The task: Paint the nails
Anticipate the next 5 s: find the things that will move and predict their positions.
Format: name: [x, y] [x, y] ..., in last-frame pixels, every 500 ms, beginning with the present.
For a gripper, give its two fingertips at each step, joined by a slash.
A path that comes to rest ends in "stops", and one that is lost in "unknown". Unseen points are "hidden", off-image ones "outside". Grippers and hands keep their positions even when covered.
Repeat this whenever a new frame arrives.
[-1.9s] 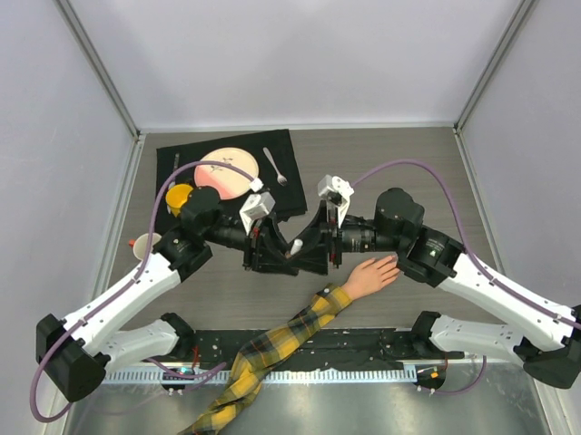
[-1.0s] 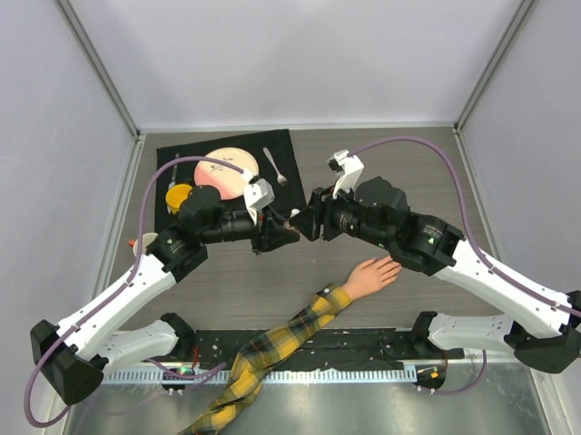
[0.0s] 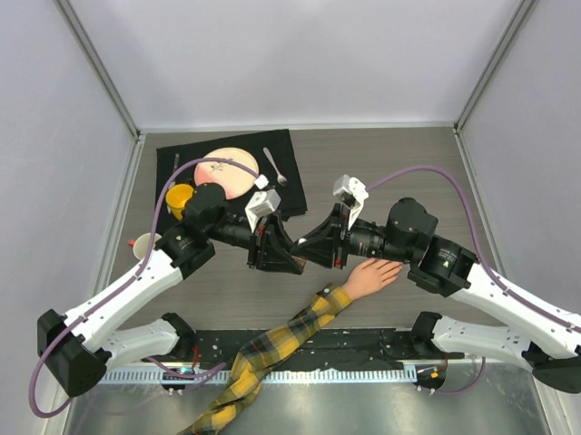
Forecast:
nail polish bottle: [298, 257] [294, 227] [291, 228] [291, 232] [290, 228] hidden [287, 264] [290, 259] stops
white brush cap: [301, 243] [298, 219] [293, 217] [293, 219] [293, 217] [289, 219] [289, 249] [293, 246] hidden hidden hidden
robot's left gripper: [305, 263]/[303, 269] [302, 226]/[304, 233] [297, 223]/[300, 229] [298, 270]/[295, 276] [297, 231]/[299, 238] [294, 229]/[296, 235] [293, 276]/[289, 283] [299, 263]/[297, 270] stops
robot's right gripper: [292, 248]/[294, 243] [303, 210]/[324, 201] [285, 211]/[296, 206] [282, 254]/[282, 250] [291, 222]/[309, 209] [283, 219]/[291, 215] [280, 262]/[280, 258] [286, 246]/[302, 226] [287, 242]/[301, 228] [289, 244]/[298, 236] [291, 242]/[294, 239]

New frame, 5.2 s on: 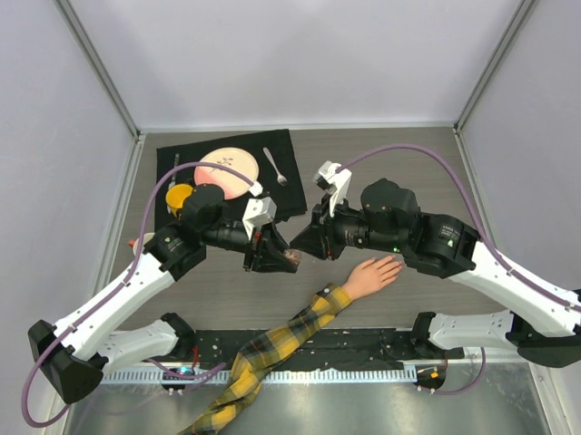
nail polish bottle: [292, 256] [292, 256] [292, 256] [292, 256] [292, 254] [292, 246] [292, 220] [306, 207] stops
robot's left gripper: [298, 261]/[297, 268] [299, 262]/[297, 269] [299, 262]/[297, 269] [299, 262]/[297, 269] [299, 262]/[297, 269] [299, 256]/[298, 263] [297, 225]/[299, 231] [312, 210]/[315, 215] stops
robot's right gripper: [294, 240]/[297, 236] [296, 238]/[299, 235] [298, 238]/[301, 234] [296, 236]/[299, 232] [300, 235]/[303, 231] [309, 223]/[313, 220] [390, 221]/[395, 222] [417, 248]/[422, 250] [410, 249]/[414, 252] stops

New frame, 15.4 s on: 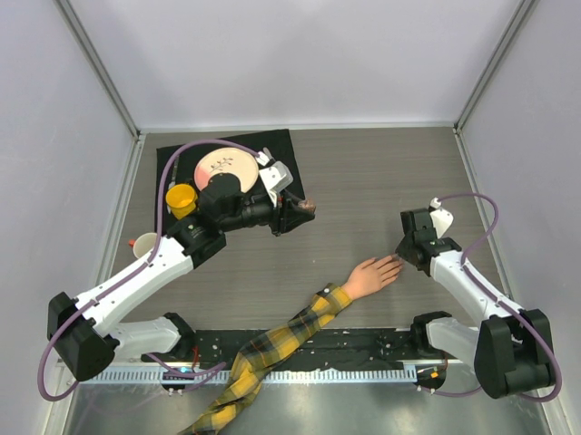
nail polish bottle: [307, 207] [307, 207] [307, 208] [306, 208] [306, 208] [305, 208] [305, 208] [305, 208] [310, 227] [307, 241] [304, 243]
white brush cap: hidden hidden hidden hidden hidden hidden hidden hidden [397, 217] [345, 217] [313, 226]
robot's left gripper: [312, 209]/[315, 215] [312, 210]/[315, 216] [311, 210]/[315, 216] [311, 210]/[314, 216] [311, 211]/[314, 217] [310, 211]/[313, 217] [310, 211]/[313, 217] [310, 211]/[313, 217] [316, 228]/[317, 234] [312, 247]/[313, 254] [309, 247]/[310, 254]
robot's right gripper: [406, 252]/[410, 254] [408, 251]/[412, 253] [409, 250]/[413, 252] [407, 249]/[411, 251] [407, 251]/[411, 253] [408, 252]/[411, 254] [410, 251]/[413, 254] [412, 247]/[416, 249] [405, 218]/[409, 220] [343, 205]/[347, 205] [310, 222]/[314, 220]

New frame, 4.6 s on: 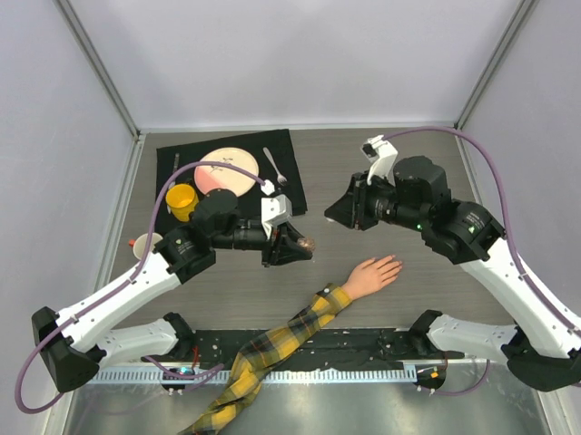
nail polish bottle: [306, 244] [303, 243] [303, 243] [302, 244] [301, 243] [299, 244] [298, 244] [294, 251] [294, 256] [303, 260] [302, 279]
white brush cap: [330, 217] [310, 228] [309, 226] [307, 228] [304, 230] hidden hidden hidden hidden [307, 250] [305, 272]
robot's left gripper: [311, 248]/[312, 255] [308, 247]/[310, 254] [308, 247]/[309, 254] [307, 247]/[309, 254] [307, 247]/[308, 254] [304, 246]/[306, 253] [303, 245]/[305, 252] [299, 249]/[301, 256] [299, 250]/[302, 257] [309, 262]/[309, 269] [309, 283]/[306, 290]
robot's right gripper: [329, 211]/[333, 209] [310, 222]/[314, 220] [309, 219]/[314, 217] [309, 221]/[313, 219] [305, 224]/[309, 221] [301, 227]/[305, 225] [302, 229]/[306, 227] [294, 240]/[298, 238] [292, 242]/[302, 238] [307, 251]/[333, 228] [302, 263]/[308, 242]

